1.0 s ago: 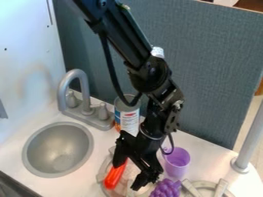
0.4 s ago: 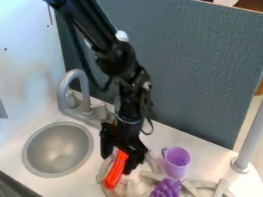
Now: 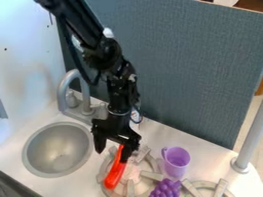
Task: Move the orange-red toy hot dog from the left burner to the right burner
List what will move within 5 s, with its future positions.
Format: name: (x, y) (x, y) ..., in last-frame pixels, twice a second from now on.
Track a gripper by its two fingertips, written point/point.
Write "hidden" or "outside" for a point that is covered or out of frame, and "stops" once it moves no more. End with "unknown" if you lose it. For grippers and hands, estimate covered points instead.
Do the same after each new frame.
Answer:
orange-red toy hot dog: (118, 166) (118, 166) (122, 166) (133, 165) (145, 165) (170, 178) (195, 191) (211, 195) (217, 195) stops
black robot gripper: (99, 153)/(123, 162) (103, 158)/(127, 166) (108, 163)/(130, 172) (123, 164)/(142, 173) (138, 164)/(154, 175) (162, 178)/(179, 184) (185, 191)/(204, 193) (197, 195)/(221, 195) (185, 189)/(213, 193) (149, 170)/(174, 184) (128, 158)/(151, 179)

